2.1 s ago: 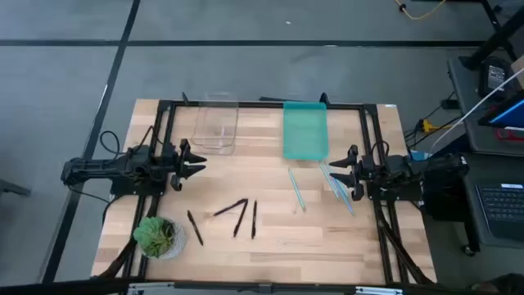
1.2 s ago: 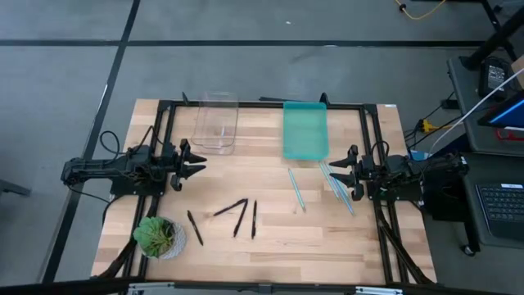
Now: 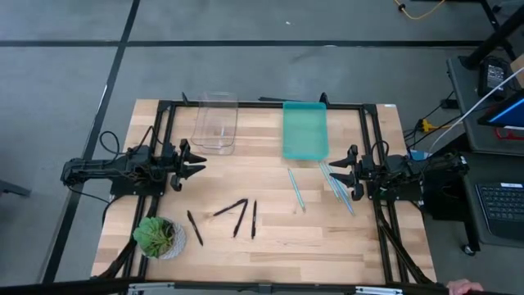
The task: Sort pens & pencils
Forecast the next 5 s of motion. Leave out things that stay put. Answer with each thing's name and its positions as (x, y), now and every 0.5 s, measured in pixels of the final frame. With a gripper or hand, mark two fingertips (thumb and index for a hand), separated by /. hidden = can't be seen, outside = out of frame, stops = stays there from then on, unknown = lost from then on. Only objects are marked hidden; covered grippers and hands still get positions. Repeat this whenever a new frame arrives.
light blue pencil: (330, 181) (330, 181) (330, 181) (330, 181) (330, 181) (330, 181) (330, 181) (330, 181) (330, 181) (330, 181) (316, 191)
human hand: (447, 285)/(453, 293) (445, 285)/(451, 293) (447, 289)/(453, 293) (465, 283)/(471, 288) outside outside outside outside outside outside outside
robot's left gripper: (207, 161)/(206, 167) (207, 161)/(206, 167) (207, 161)/(206, 167) (207, 161)/(206, 167) (206, 156)/(206, 163) (201, 151)/(201, 158) (201, 144)/(201, 151) (238, 144)/(238, 151) (248, 147)/(249, 153) stops
robot's right gripper: (330, 174)/(329, 165) (330, 174)/(329, 165) (330, 174)/(329, 165) (330, 174)/(329, 165) (330, 174)/(329, 165) (331, 173)/(330, 163) (338, 164)/(337, 154) (337, 157)/(341, 149) (341, 176)/(349, 171) (330, 172)/(337, 167) (327, 171)/(334, 167)

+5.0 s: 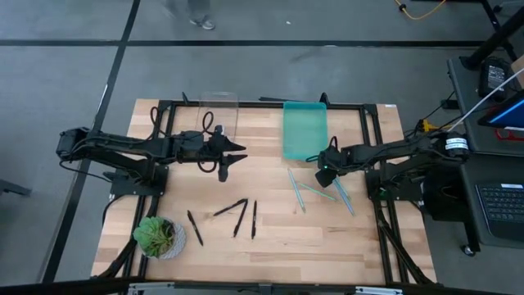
light blue pencil: (297, 189) (286, 194) (276, 199) (267, 202) (261, 204) stops
light blue pencil: (316, 191) (312, 199) (310, 205) (309, 208) stops
light blue pencil: (337, 180) (337, 180) (342, 181) (348, 181) (352, 180) (352, 181) (351, 181) (347, 178) (338, 170) (315, 137) (300, 134)
robot's right gripper: (327, 171)/(334, 167) (331, 172)/(332, 171) (334, 173)/(335, 173) (337, 170)/(337, 170) (342, 172)/(350, 169) (344, 177)/(352, 174) (344, 177)/(345, 176) (342, 173)/(342, 173) (328, 158)/(328, 158) (310, 122)/(311, 122) (304, 119)/(310, 116)

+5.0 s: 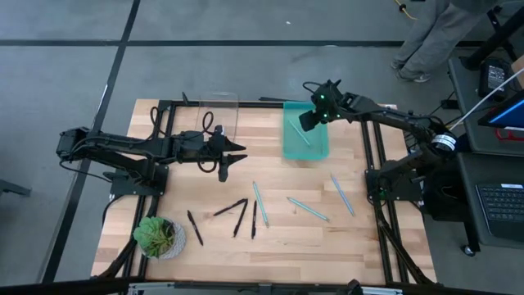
blue pencil: (342, 195) (342, 195) (342, 195) (342, 195) (342, 195) (342, 195) (342, 194) (342, 193) (330, 182) (317, 138) (311, 134)
robot's right gripper: (304, 119)/(310, 116) (326, 135)/(331, 133) (335, 177)/(340, 174) (341, 187)/(347, 185) (334, 188)/(341, 185) (337, 190)/(343, 186) (337, 188)/(339, 187) (336, 186)/(337, 185) (323, 173)/(323, 173) (310, 129)/(311, 129) (308, 119)/(312, 117)

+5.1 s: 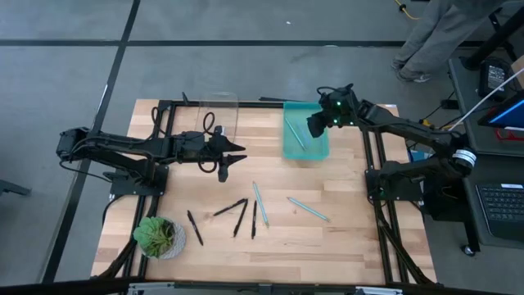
light blue pencil: (309, 209) (309, 209) (309, 209) (309, 209) (309, 209) (309, 209) (309, 209) (309, 209) (312, 207) (320, 190) (324, 159)
blue pencil: (310, 134) (299, 134) stops
robot's right gripper: (306, 120)/(311, 116) (300, 137)/(302, 134) (316, 169)/(318, 164) (315, 201)/(317, 195) (306, 214)/(308, 207) (304, 212)/(307, 205) (307, 214)/(309, 208) (310, 211)/(310, 210) (310, 209)/(310, 209) (307, 193)/(307, 192) (310, 142)/(310, 141)

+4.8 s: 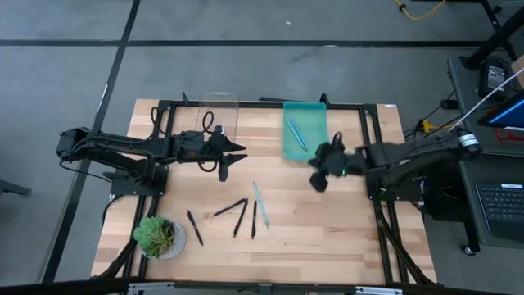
light blue pencil: (327, 169) (319, 145) (314, 131) stops
robot's right gripper: (309, 161)/(309, 161) (310, 130)/(310, 129) (303, 128)/(308, 123) (288, 162)/(292, 156) (263, 195)/(267, 188) (255, 202)/(260, 196) (259, 210)/(263, 203) (274, 209)/(278, 202) stops

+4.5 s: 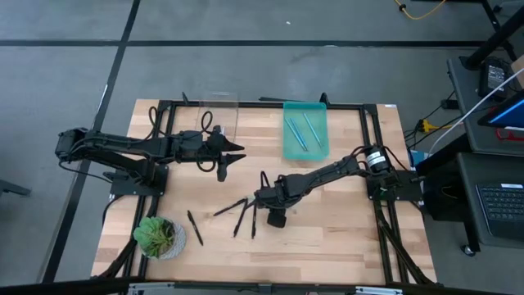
light blue pencil: (267, 205) (267, 204) (267, 203) hidden hidden (273, 199) (274, 199) (275, 197) stops
robot's right gripper: (277, 208)/(278, 201) (276, 208)/(277, 204) (276, 205)/(276, 205) (279, 200)/(279, 200) (278, 199)/(278, 197) (276, 205)/(279, 195) (283, 201)/(284, 195) (282, 198)/(282, 198) (282, 193)/(282, 192) (295, 201)/(297, 193) (296, 207)/(299, 198)

